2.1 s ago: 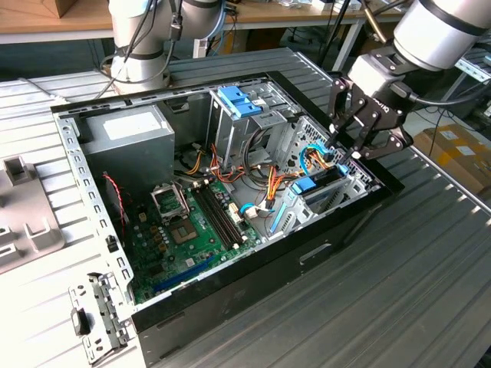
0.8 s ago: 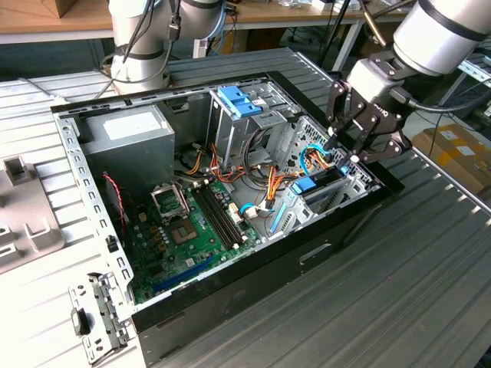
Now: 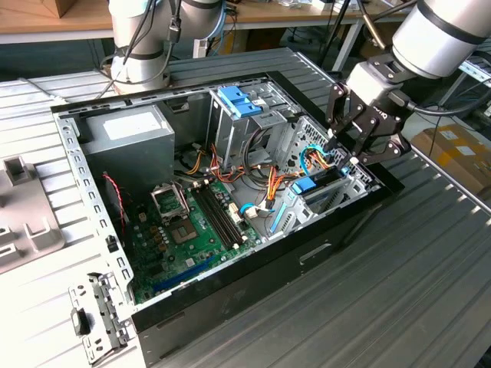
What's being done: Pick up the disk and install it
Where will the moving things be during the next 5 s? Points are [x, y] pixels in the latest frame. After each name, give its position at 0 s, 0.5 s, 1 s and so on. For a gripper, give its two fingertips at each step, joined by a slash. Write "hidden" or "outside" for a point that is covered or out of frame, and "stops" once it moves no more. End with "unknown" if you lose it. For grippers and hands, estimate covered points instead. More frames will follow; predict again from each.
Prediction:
black power connector with coloured wires: [328, 159] [328, 160] [328, 161] [327, 163] [325, 165] [324, 167] stops
gripper: [335, 148]/[349, 163] [338, 152]/[345, 160] [341, 155]/[343, 158] [339, 157]/[341, 160] [337, 160]/[339, 163] [335, 161]/[338, 164] [335, 163]/[337, 166] [334, 165]/[336, 168] stops

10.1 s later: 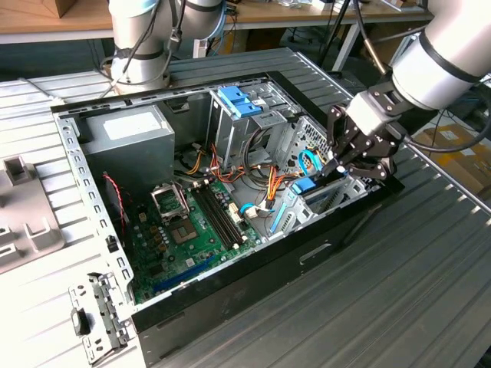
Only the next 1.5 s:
black power connector with coloured wires: [324, 169] [328, 166] [332, 164] [336, 160]
gripper: [336, 171]/[336, 172] [339, 167]/[339, 168] [342, 164]/[342, 164] [347, 159]/[347, 159]

